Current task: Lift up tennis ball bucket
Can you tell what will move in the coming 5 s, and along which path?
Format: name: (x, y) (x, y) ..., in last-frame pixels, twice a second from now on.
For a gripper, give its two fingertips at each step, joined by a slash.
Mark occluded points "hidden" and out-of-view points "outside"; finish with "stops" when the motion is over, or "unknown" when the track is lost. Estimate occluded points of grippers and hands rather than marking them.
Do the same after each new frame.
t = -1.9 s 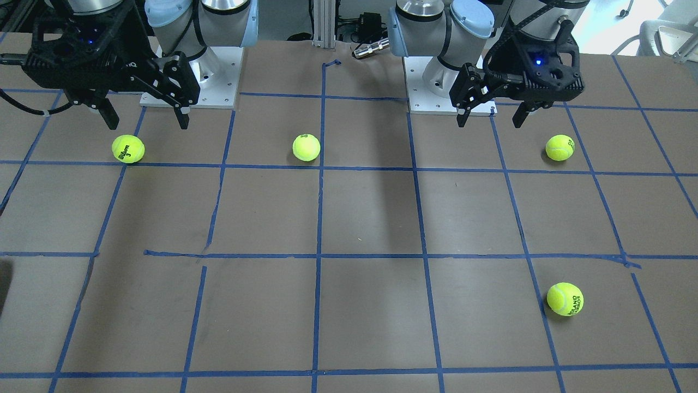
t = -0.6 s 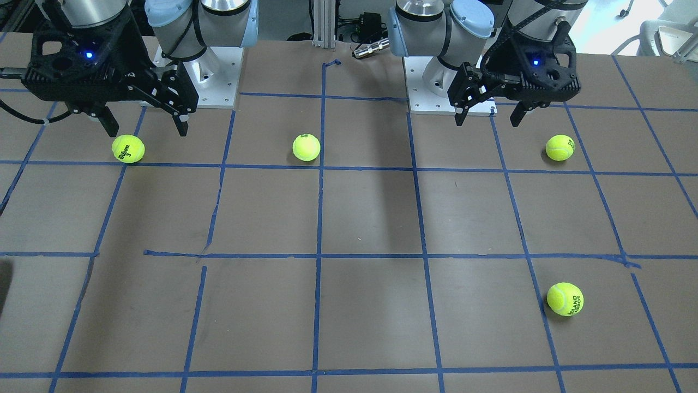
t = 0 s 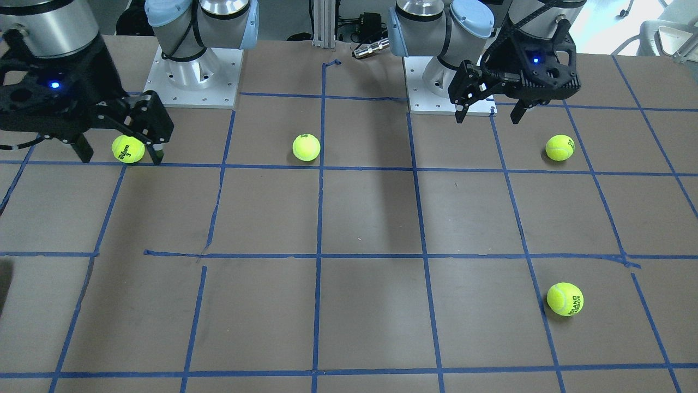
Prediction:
white and blue tennis ball can: hidden hidden hidden hidden hidden hidden hidden hidden (33, 327) (131, 322) (231, 316)
robot's right gripper: (159, 160)/(94, 158) (39, 202)/outside outside outside outside outside outside outside (60, 321)/(21, 329) (177, 324)/(140, 343) (283, 311)/(258, 339)

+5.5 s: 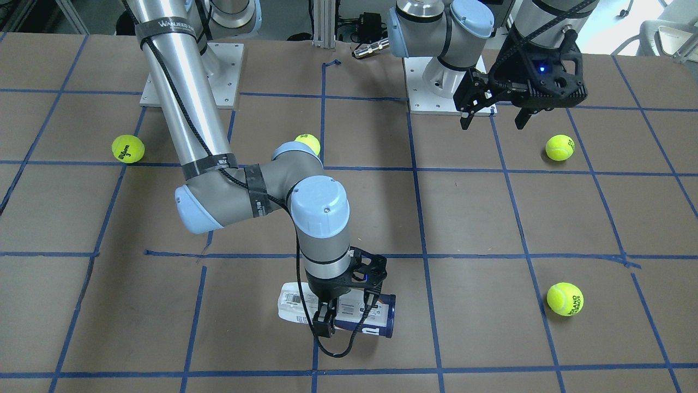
white and blue tennis ball can: (337, 310) (352, 308) (366, 306) (381, 305) stops
robot's left gripper: (514, 126)/(465, 127) (516, 130)/(467, 131) (522, 140)/(474, 142) (521, 149)/(474, 151) (503, 215)/(458, 215) (468, 279)/(428, 275) (461, 302)/(424, 298) (449, 304)/(417, 301) (438, 303)/(408, 301) (433, 301)/(403, 300) (419, 297)/(397, 298)
robot's right gripper: (337, 300)/(328, 330) (365, 287)/(365, 319) (372, 287)/(373, 322) (353, 271)/(350, 312) (254, 241)/(223, 287) (160, 178)/(96, 215) (174, 135)/(104, 146) (175, 127)/(111, 122) stops

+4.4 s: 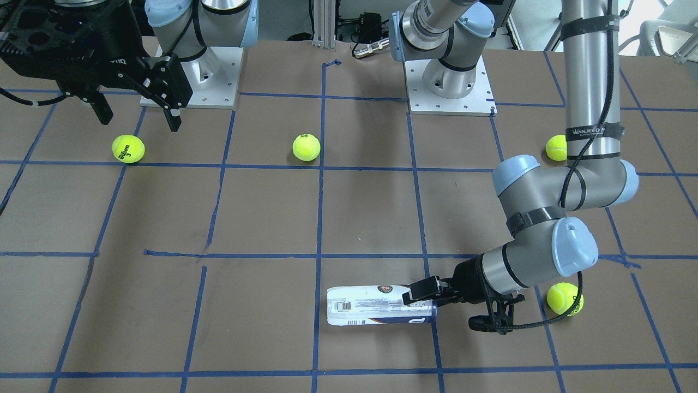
white and blue tennis ball can: (382, 305) (383, 304) (384, 303) (397, 303) (415, 305) (411, 303) (407, 302) (401, 299) (395, 296) stops
robot's left gripper: (433, 302)/(404, 300) (423, 298)/(397, 299) (409, 295)/(404, 295) (421, 303)/(421, 303) (423, 304)/(423, 304) (408, 299)/(408, 299) (394, 300)/(394, 300) (380, 294)/(380, 294) (386, 291)/(370, 289) (405, 269)/(353, 264) (449, 223)/(391, 217)

